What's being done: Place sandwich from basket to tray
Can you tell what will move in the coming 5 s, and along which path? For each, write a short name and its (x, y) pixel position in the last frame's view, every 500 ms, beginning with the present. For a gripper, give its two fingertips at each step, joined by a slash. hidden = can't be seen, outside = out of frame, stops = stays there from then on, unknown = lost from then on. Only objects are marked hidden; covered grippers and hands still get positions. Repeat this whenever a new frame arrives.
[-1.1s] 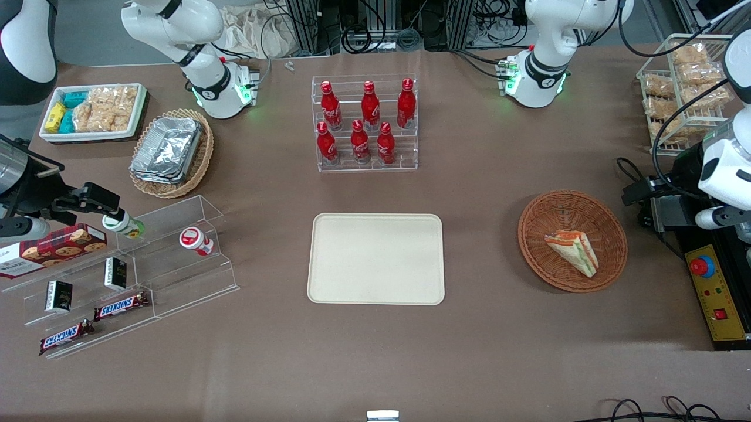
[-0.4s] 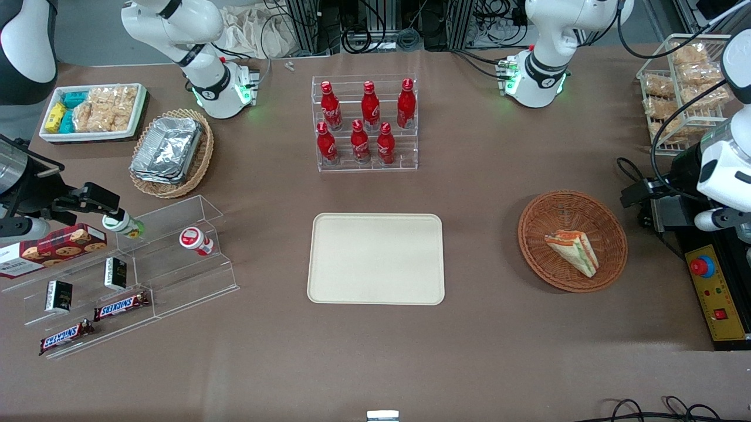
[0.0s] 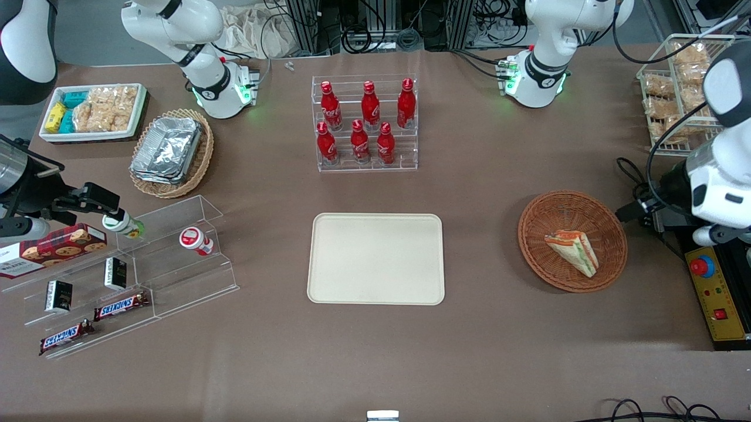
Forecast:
wrapped triangular sandwich: (574, 251) (574, 251) (574, 251) (574, 251) (574, 251) (573, 252) (573, 253) (572, 244) (562, 234) (466, 249) (420, 260)
gripper: (620, 220)/(653, 203) (601, 241)/(624, 218) (586, 251)/(605, 228) (575, 260)/(593, 237) (569, 261)/(586, 238) (565, 258)/(576, 242) (568, 254)/(572, 249) (583, 236)/(588, 233) (552, 223)/(557, 221) (449, 235)/(455, 234) (409, 248)/(414, 248)

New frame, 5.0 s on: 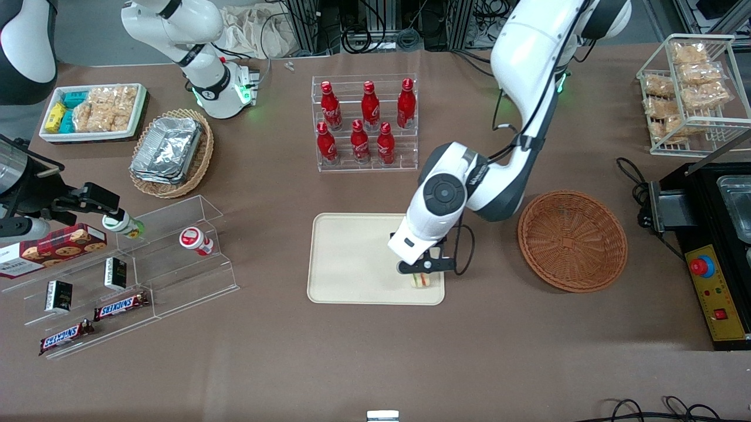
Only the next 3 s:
gripper: (410, 248)/(415, 247) (410, 250)/(415, 250) (413, 248)/(419, 249) (410, 246)/(438, 247) (462, 241)/(499, 239) (538, 220)/(578, 213) (595, 199)/(639, 192)

